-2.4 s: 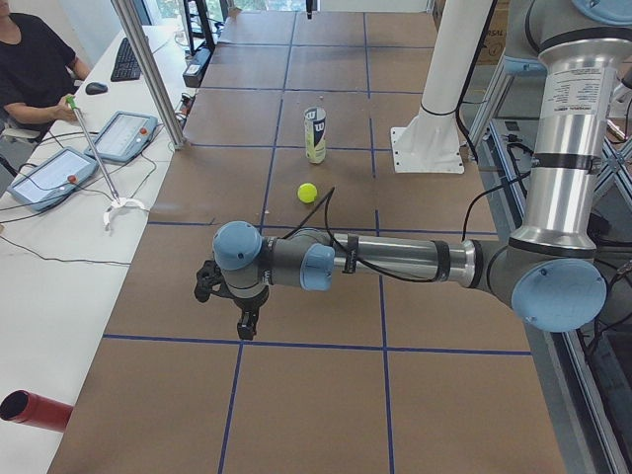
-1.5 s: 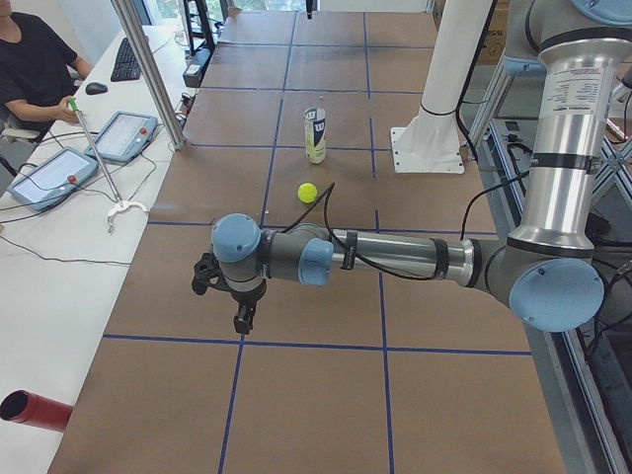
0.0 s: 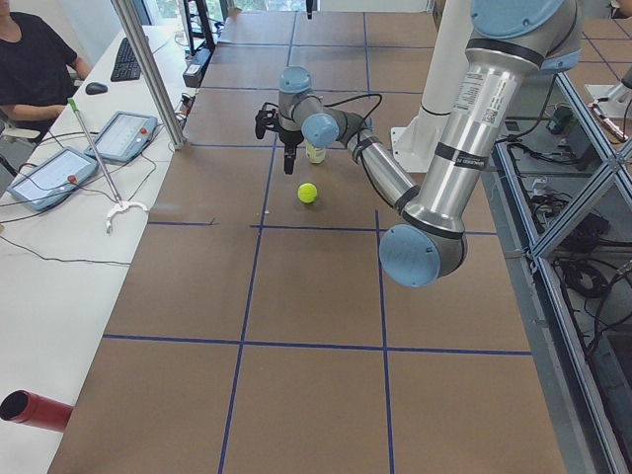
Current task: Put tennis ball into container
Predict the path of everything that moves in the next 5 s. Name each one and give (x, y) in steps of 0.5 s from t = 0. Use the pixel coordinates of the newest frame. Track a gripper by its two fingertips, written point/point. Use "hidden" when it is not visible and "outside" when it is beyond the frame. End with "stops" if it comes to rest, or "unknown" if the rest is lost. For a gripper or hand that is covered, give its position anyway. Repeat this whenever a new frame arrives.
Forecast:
yellow tennis ball: (307, 193) (307, 193) (307, 193) (307, 193) (307, 193) (307, 192) (307, 190) (307, 171) (307, 152) (311, 132) (317, 110)
robot's left gripper: (287, 174)/(291, 152) (301, 181)/(303, 162) (301, 191)/(303, 173) (304, 199)/(306, 180) (309, 202)/(311, 184) (311, 202)/(313, 184) (311, 200)/(313, 185) (313, 186)/(314, 175) (312, 158)/(314, 146) (323, 125)/(323, 112) (333, 104)/(332, 92)

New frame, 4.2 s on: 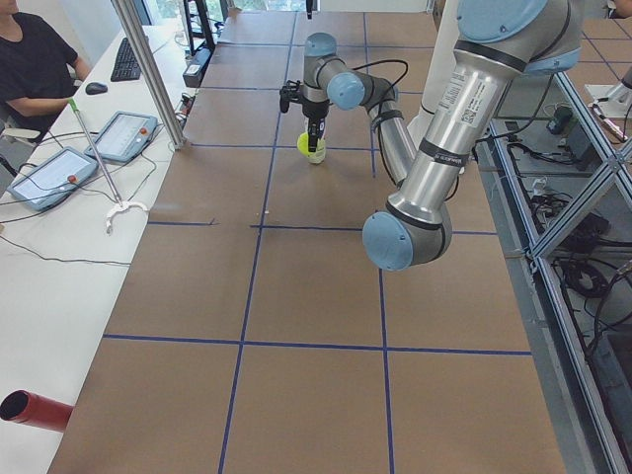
yellow tennis ball: (307, 144) (313, 123) (320, 101) (321, 93) (318, 99) (317, 101) (315, 103) (315, 111) (315, 118) stops
robot's left gripper: (315, 144)/(316, 131) (326, 116)/(326, 104) (332, 99)/(331, 87) (327, 100)/(325, 89) (325, 107)/(324, 96) (323, 109)/(321, 98) (321, 111)/(319, 99) (321, 113)/(319, 94) (322, 113)/(320, 94) (302, 128)/(304, 108) (272, 176)/(278, 155)

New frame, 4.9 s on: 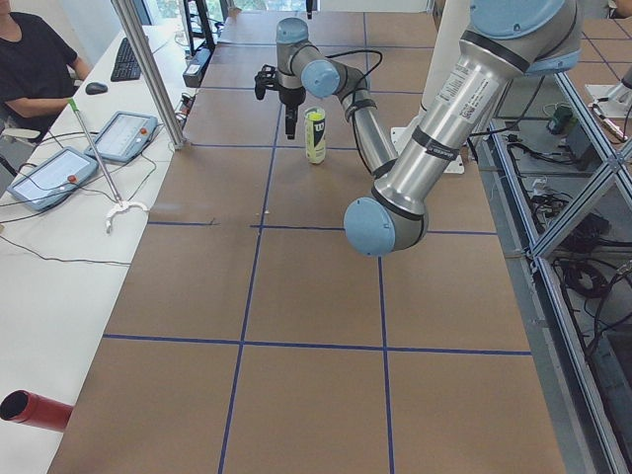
robot's left gripper: (278, 165)/(283, 145) (241, 240)/(252, 217) (234, 318)/(245, 288) (249, 345)/(258, 312) (262, 349)/(267, 314) (264, 352)/(269, 317) (270, 354)/(275, 319) (278, 351)/(283, 316) stops

